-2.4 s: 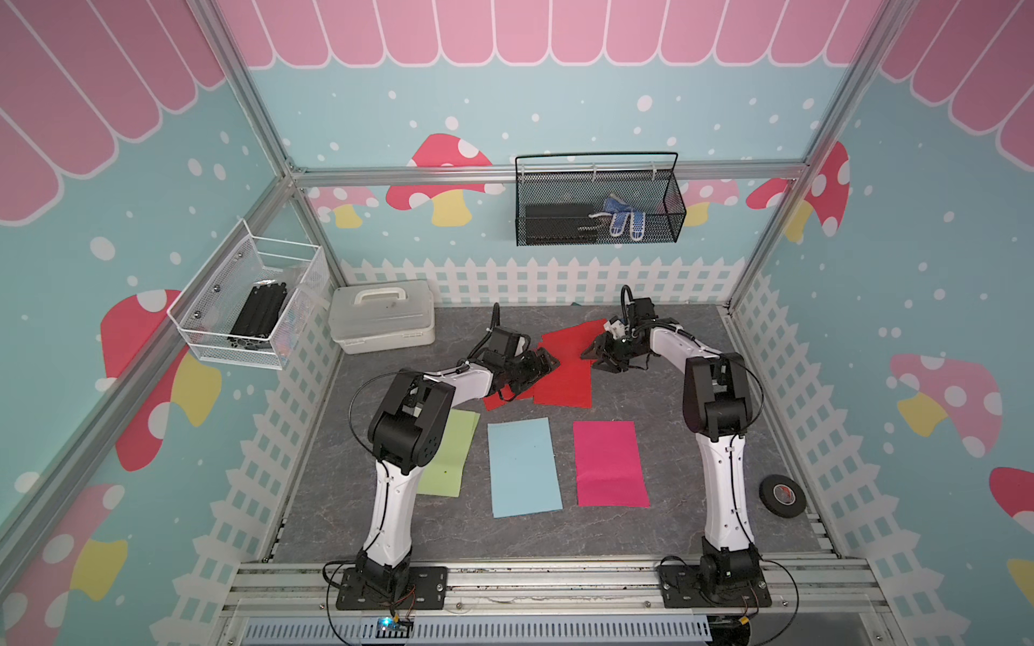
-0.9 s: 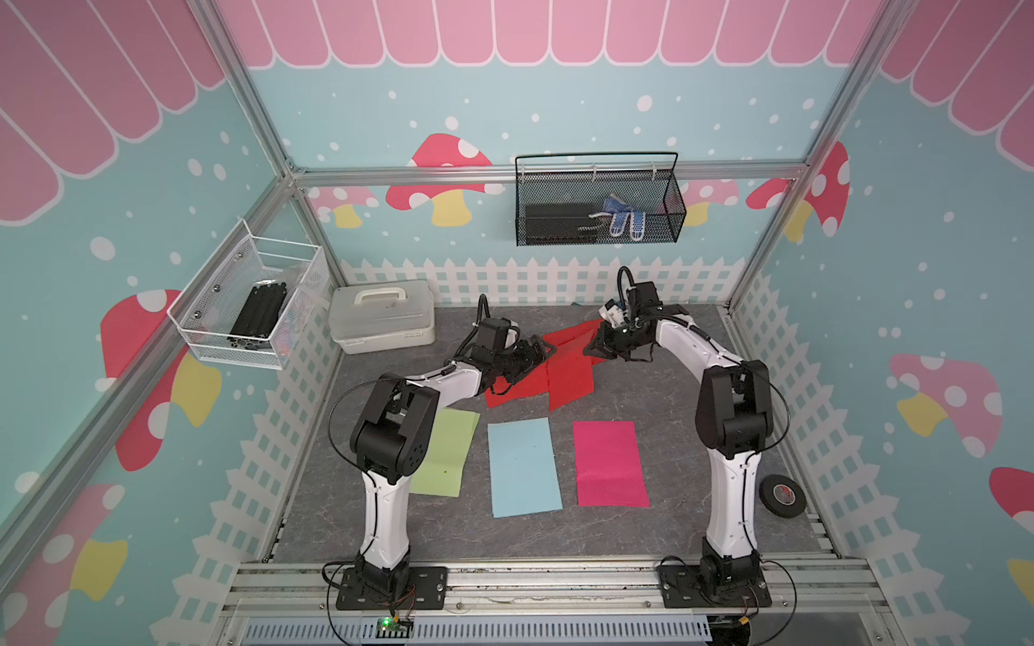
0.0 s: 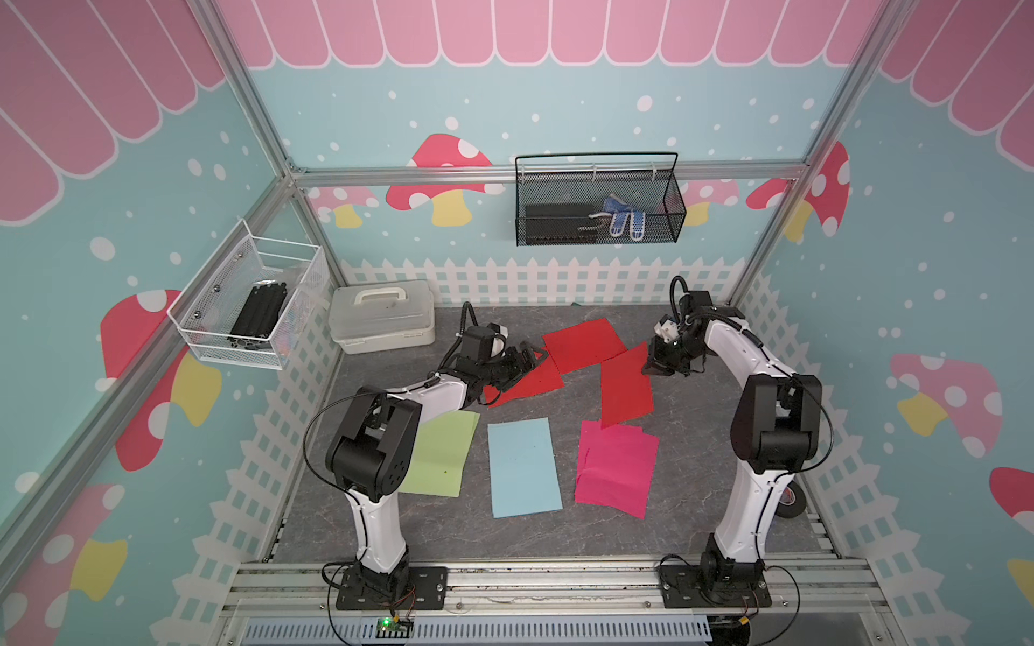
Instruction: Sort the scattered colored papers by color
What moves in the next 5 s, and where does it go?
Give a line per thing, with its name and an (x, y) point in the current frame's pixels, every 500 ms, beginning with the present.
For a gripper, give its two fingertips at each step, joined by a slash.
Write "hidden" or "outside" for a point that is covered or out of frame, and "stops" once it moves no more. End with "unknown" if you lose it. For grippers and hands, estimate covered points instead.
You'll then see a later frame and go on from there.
red paper sheet: (627, 384) (624, 370) (666, 378) (670, 388) (669, 380) stops
robot's left gripper: (526, 372)/(547, 355) (526, 373)/(547, 355) (528, 372)/(548, 355) (529, 372)/(549, 355) (531, 374)/(550, 356) (532, 374)/(552, 356) (562, 398)/(587, 384) (571, 410)/(598, 397) (574, 417)/(601, 403) (582, 422)/(609, 409) (583, 424)/(610, 410)
robot's right gripper: (643, 371)/(643, 371) (635, 348)/(636, 348) (684, 359)/(685, 359) (693, 381)/(693, 381) (697, 374)/(706, 376) (703, 375)/(717, 376) (657, 419)/(658, 419) (662, 457)/(662, 457) (657, 477)/(658, 477) stops

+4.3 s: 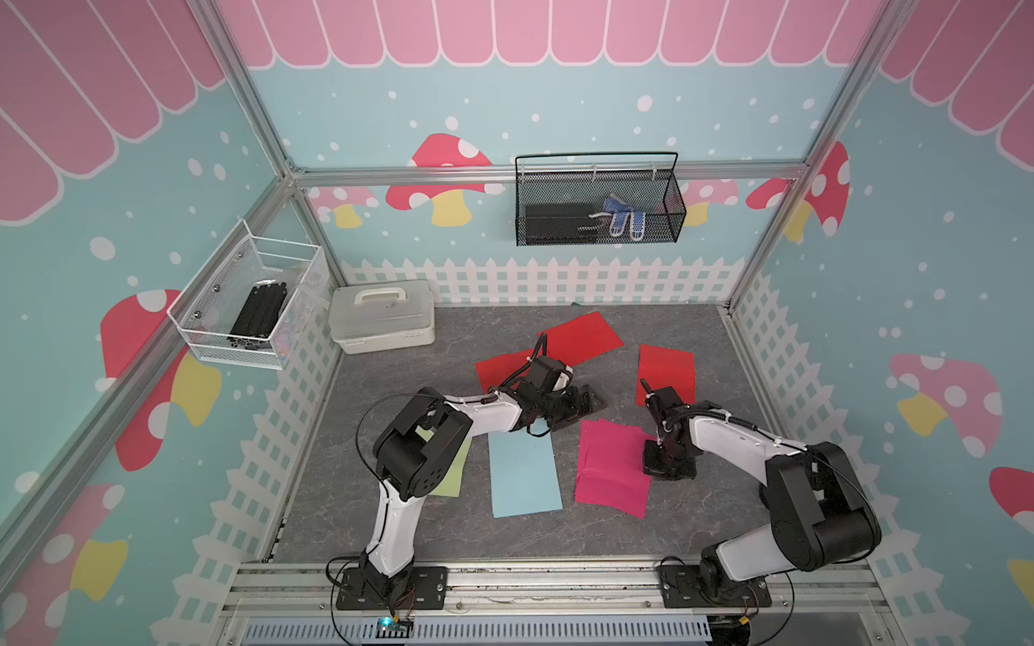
robot's left gripper: (579, 419)/(606, 406) (583, 424)/(610, 410) (583, 423)/(610, 410) (584, 423)/(611, 409) (579, 401)/(608, 389) (523, 353)/(551, 339) (510, 354)/(537, 339) (500, 357)/(527, 342) (487, 348)/(513, 332) stops
robot's right gripper: (657, 477)/(657, 477) (656, 477)/(656, 477) (648, 470)/(649, 470) (641, 461)/(642, 462) (647, 442)/(654, 443) (617, 380)/(642, 387) (558, 357)/(570, 372) (515, 350)/(524, 369) (520, 371)/(529, 382) (520, 390)/(531, 402) (529, 388)/(540, 400)

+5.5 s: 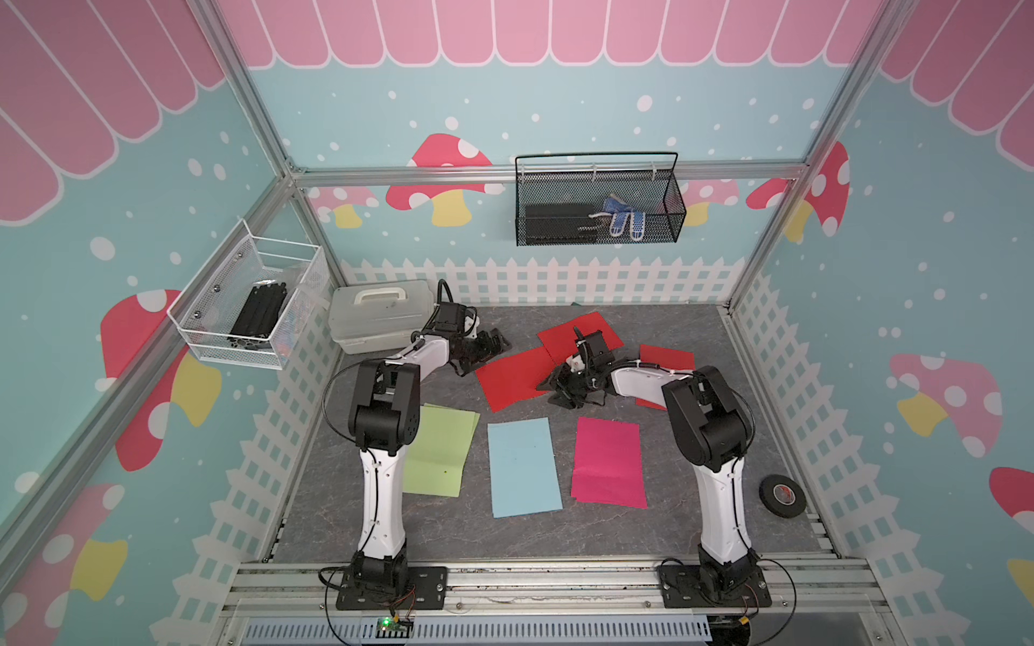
robot's right gripper: (538, 388)/(548, 400) (532, 372)/(542, 384) (533, 366)/(544, 377) (537, 362)/(548, 374) (542, 379)/(550, 392) (532, 380)/(539, 393) (527, 378)/(533, 392) (525, 376)/(530, 386) (528, 381)/(529, 384) (533, 384)/(533, 385) (537, 378)/(538, 379)

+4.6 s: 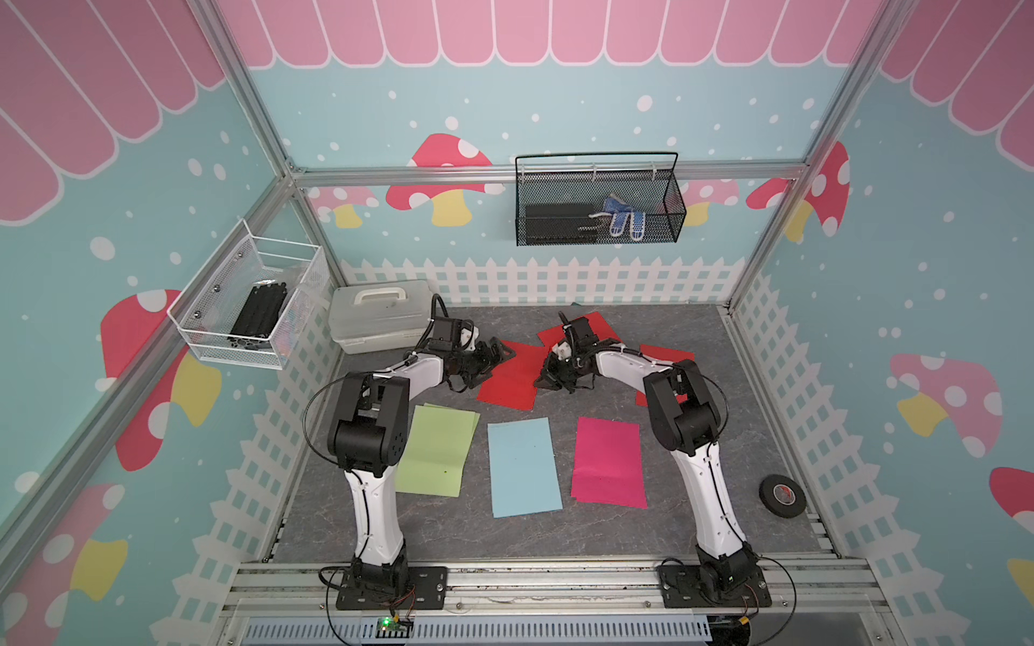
red paper sheet: (512, 373) (517, 373) (530, 372) (554, 367) (588, 360) (625, 344) (645, 350) (660, 356) (662, 367) (665, 377) (670, 381)
robot's right gripper: (534, 384)/(535, 384) (538, 379)/(538, 379) (547, 369)/(547, 369) (569, 371)/(570, 371) (603, 360)/(604, 360) (633, 339)/(633, 339) (656, 348)/(656, 348) (671, 355)/(671, 355) (677, 372)/(678, 373) (683, 387)/(683, 388) (694, 394)/(694, 394)

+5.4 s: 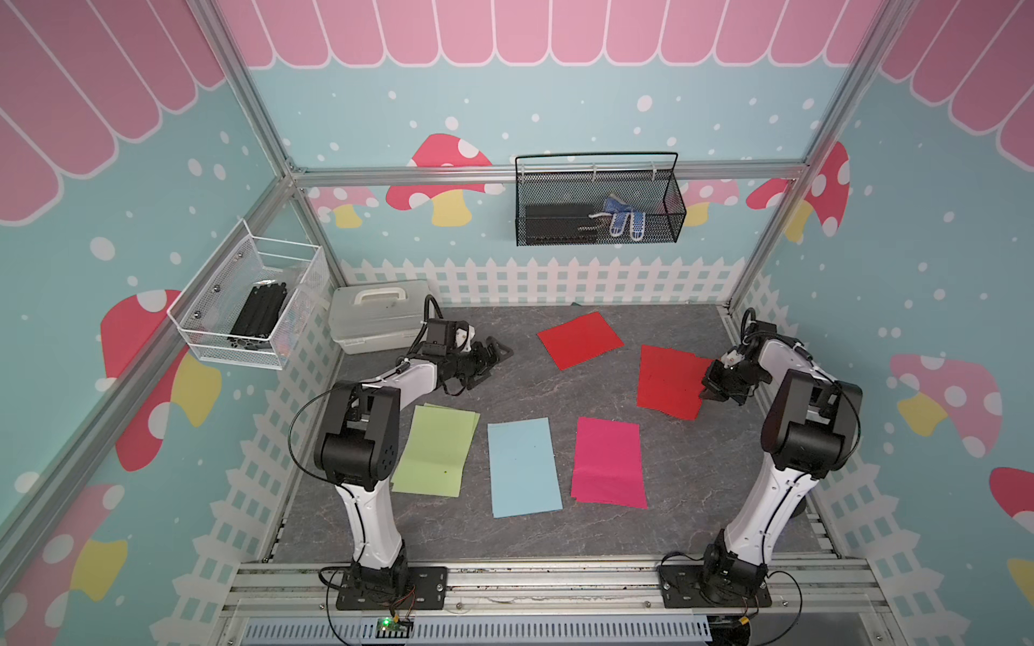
red paper sheet: (674, 383) (668, 383) (666, 381) (666, 380) (666, 380) (665, 380) (659, 379) (651, 377) stops
robot's right gripper: (701, 396)/(701, 396) (698, 397)/(698, 397) (696, 387)/(696, 388) (693, 386)/(693, 386) (693, 386)/(693, 386) (692, 383)/(692, 383) (686, 384)/(686, 384) (678, 381)/(678, 381) stops

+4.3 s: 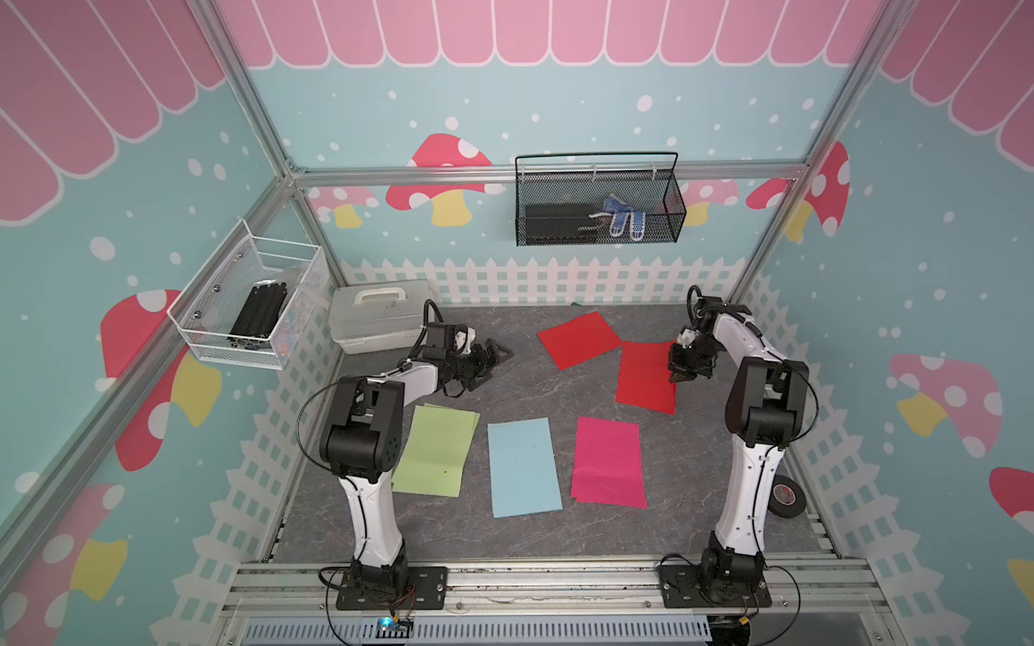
robot's left gripper: (492, 374)/(512, 354) (492, 375)/(512, 355) (492, 375)/(512, 355) (497, 374)/(516, 354) (569, 351)/(581, 343) (595, 369)/(605, 363) (605, 375)/(615, 369) (614, 379)/(625, 373) (619, 383)/(631, 378) (575, 339)/(592, 331) (560, 337)/(581, 330)
robot's right gripper: (672, 380)/(672, 380) (671, 382)/(673, 383) (675, 384)/(680, 386) (671, 372)/(675, 373) (681, 393)/(681, 393) (684, 400)/(684, 400) (684, 406)/(684, 406) (678, 405)/(679, 406) (678, 406)/(678, 406) (685, 391)/(690, 393) (641, 379)/(650, 381)

